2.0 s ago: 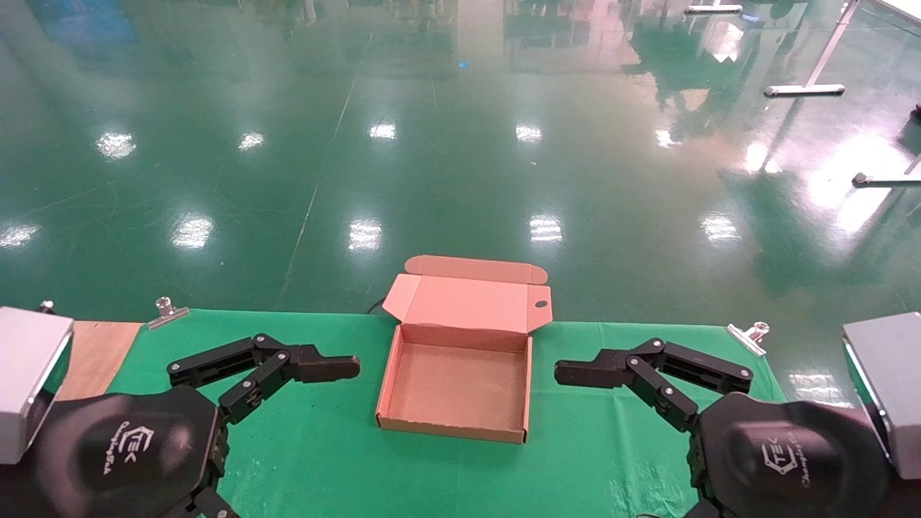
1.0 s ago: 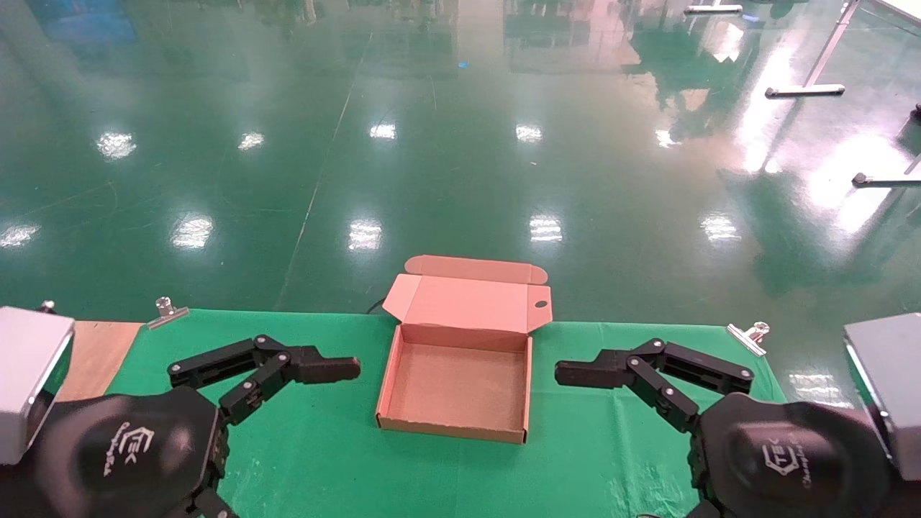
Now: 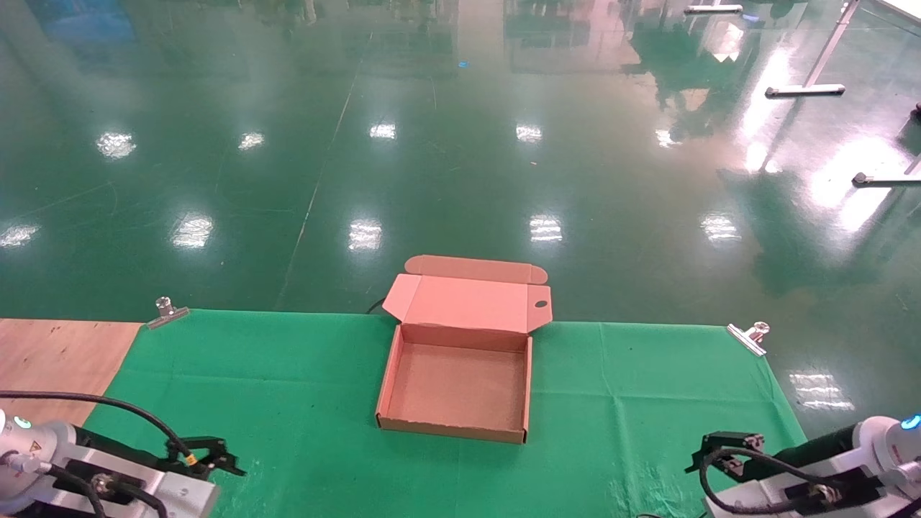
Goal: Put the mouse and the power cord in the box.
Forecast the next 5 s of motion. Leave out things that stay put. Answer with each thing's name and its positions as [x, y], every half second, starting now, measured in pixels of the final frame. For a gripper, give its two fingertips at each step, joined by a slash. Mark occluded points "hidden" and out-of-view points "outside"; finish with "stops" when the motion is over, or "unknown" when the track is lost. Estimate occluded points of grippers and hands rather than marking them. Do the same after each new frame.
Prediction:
robot's left gripper: outside/[240, 487] outside/[201, 491] outside/[195, 489] outside/[192, 492] outside/[191, 492] outside/[190, 495] outside/[189, 502] outside [186, 486]/[193, 474] [249, 368]/[253, 361] [331, 253]/[334, 246]
robot's right gripper: outside/[690, 497] outside/[682, 488] outside/[674, 507] outside/[677, 508] outside/[676, 515] outside outside outside [687, 499]/[684, 494] [641, 387]/[639, 383] [558, 275]/[557, 270]

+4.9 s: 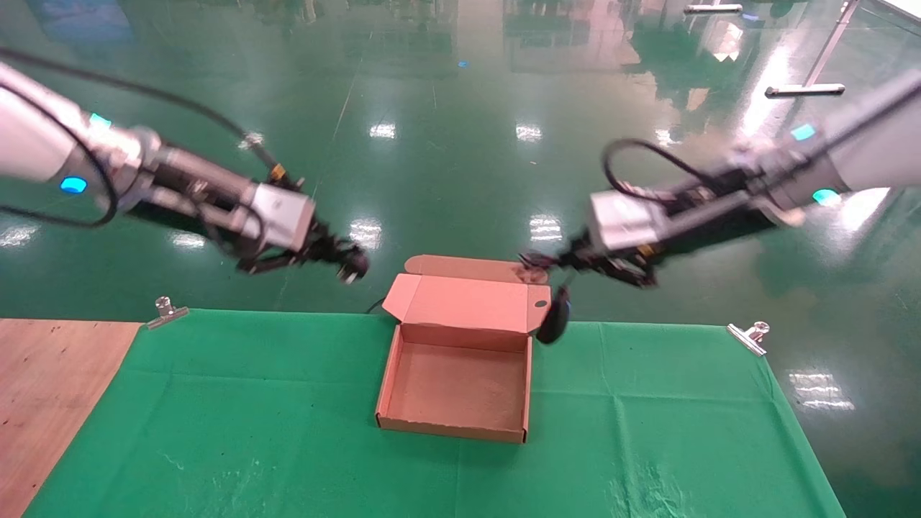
black bundled power cord: [345, 259] [396, 283] [446, 307] [464, 331] [459, 356] [455, 380] stops
black wired mouse: [551, 315] [551, 316] [550, 316] [553, 323] [559, 332] [566, 342] [522, 342] [502, 337] [484, 356] [477, 360] [473, 360]
robot's left gripper: [317, 268]/[320, 260] [377, 249]/[380, 241] [444, 285]/[445, 277] [441, 346]/[443, 340] [444, 357]/[446, 351] [448, 364]/[452, 349] [433, 384]/[438, 342] [347, 385]/[347, 326] [315, 382]/[311, 321] stops
robot's right gripper: [572, 290]/[571, 286] [536, 254]/[535, 250] [553, 262]/[552, 257] [572, 288]/[571, 283] [575, 300]/[574, 296] [568, 304]/[567, 299] [526, 303]/[525, 298] [490, 305]/[489, 301] [464, 354]/[463, 350] [467, 373]/[466, 367] [470, 378]/[466, 359]

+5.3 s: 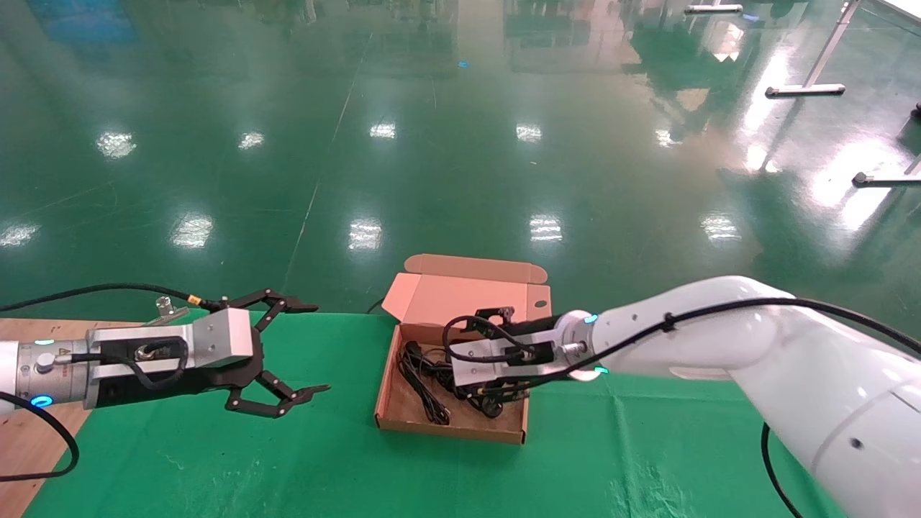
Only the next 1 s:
robot's left gripper: [324, 378]/[317, 315] [343, 370]/[331, 304] [352, 378]/[336, 302]
robot's right gripper: [467, 394]/[463, 361] [451, 428]/[458, 372] [456, 437]/[473, 368]

